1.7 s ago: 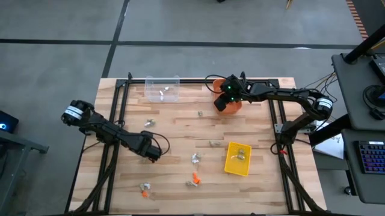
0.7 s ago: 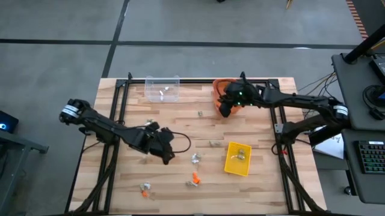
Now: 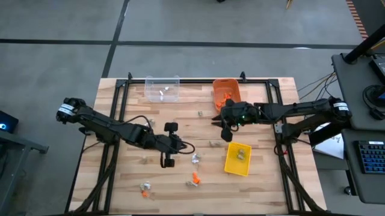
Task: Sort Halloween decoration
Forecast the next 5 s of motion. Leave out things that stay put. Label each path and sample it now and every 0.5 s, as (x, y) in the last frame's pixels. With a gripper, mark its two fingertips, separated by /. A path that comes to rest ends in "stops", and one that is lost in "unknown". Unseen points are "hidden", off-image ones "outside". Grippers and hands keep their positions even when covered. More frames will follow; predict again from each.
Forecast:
robot's left gripper: (186, 146)/(186, 146) (163, 139)/(163, 139) (158, 141)/(157, 146) (158, 139)/(157, 144) (158, 141)/(158, 142) (167, 138)/(167, 138) (169, 96)/(169, 96) (163, 89)/(163, 89) (160, 87)/(162, 90) (166, 88)/(168, 91) (179, 107)/(180, 111)

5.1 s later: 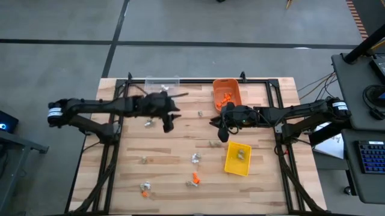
robot's left gripper: (180, 111)/(180, 115) (175, 119)/(176, 123) (173, 116)/(174, 120) (169, 115)/(170, 119) stops
robot's right gripper: (209, 123)/(210, 121) (207, 116)/(209, 114) (202, 112)/(204, 110) (201, 114)/(201, 111) (199, 113)/(200, 106) (197, 113)/(198, 106) (198, 116)/(200, 110) (199, 116)/(199, 113) (197, 114)/(197, 113) (195, 116)/(195, 116) (195, 120)/(195, 120)

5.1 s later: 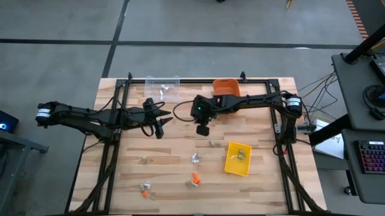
robot's left gripper: (171, 113)/(173, 117) (170, 114)/(172, 118) (171, 114)/(172, 118) (171, 116)/(173, 120) (169, 126)/(171, 129) (164, 148)/(166, 150) (151, 156)/(153, 158) (145, 161)/(149, 164) (142, 155)/(147, 159) (143, 158)/(146, 160) (161, 143)/(162, 143)
robot's right gripper: (196, 122)/(196, 122) (226, 146)/(226, 146) (239, 151)/(239, 151) (233, 151)/(234, 146) (209, 140)/(209, 135) (201, 132)/(200, 126) (201, 132)/(200, 127) (201, 132)/(200, 126) (200, 132)/(200, 126) (200, 131)/(199, 126) (211, 132)/(211, 127)

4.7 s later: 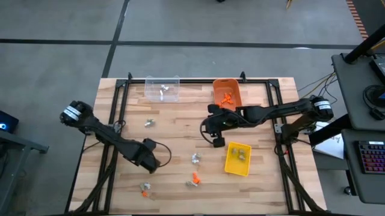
small gray decoration: hidden hidden (192, 136) (213, 139) (226, 145) (230, 155) (234, 164) (236, 170) stops
robot's left gripper: (148, 156)/(148, 157) (174, 136)/(174, 136) (193, 135)/(193, 136) (216, 138)/(216, 139) (231, 143)/(231, 144) (234, 146)/(234, 150) (233, 145)/(232, 153) (202, 129)/(202, 137) (179, 126)/(180, 133) (150, 121)/(155, 125) (143, 122)/(148, 127)
robot's right gripper: (202, 131)/(202, 126) (209, 131)/(209, 126) (213, 137)/(213, 132) (241, 141)/(242, 137) (245, 142)/(245, 138) (241, 143)/(241, 138) (239, 140)/(240, 136) (233, 136)/(235, 132) (221, 136)/(222, 132) (208, 140)/(208, 135) (208, 139)/(208, 135)

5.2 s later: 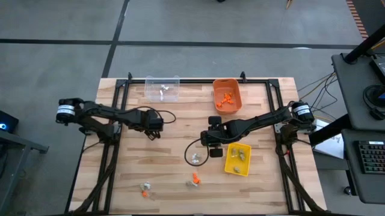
robot's left gripper: (145, 122)/(149, 127) (145, 123)/(149, 127) (146, 125)/(147, 126) (149, 128)/(149, 128) (149, 127)/(151, 130) (146, 125)/(149, 131) (148, 128)/(149, 131) (150, 134)/(150, 134) (160, 128)/(160, 128) (170, 95)/(170, 95) (163, 88)/(163, 88)

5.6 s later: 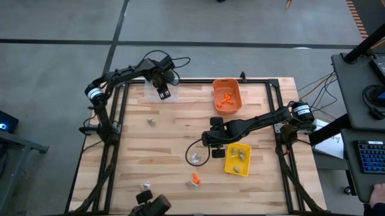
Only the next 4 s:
robot's left gripper: (162, 88)/(163, 90) (165, 98)/(166, 100) (172, 118)/(173, 120) stops
robot's right gripper: (211, 140)/(211, 136) (210, 140)/(210, 136) (205, 138)/(207, 134) (208, 144)/(210, 140) (211, 144)/(213, 141) (211, 145)/(212, 142) (210, 145)/(211, 143) (209, 142)/(210, 140) (232, 155)/(232, 153)

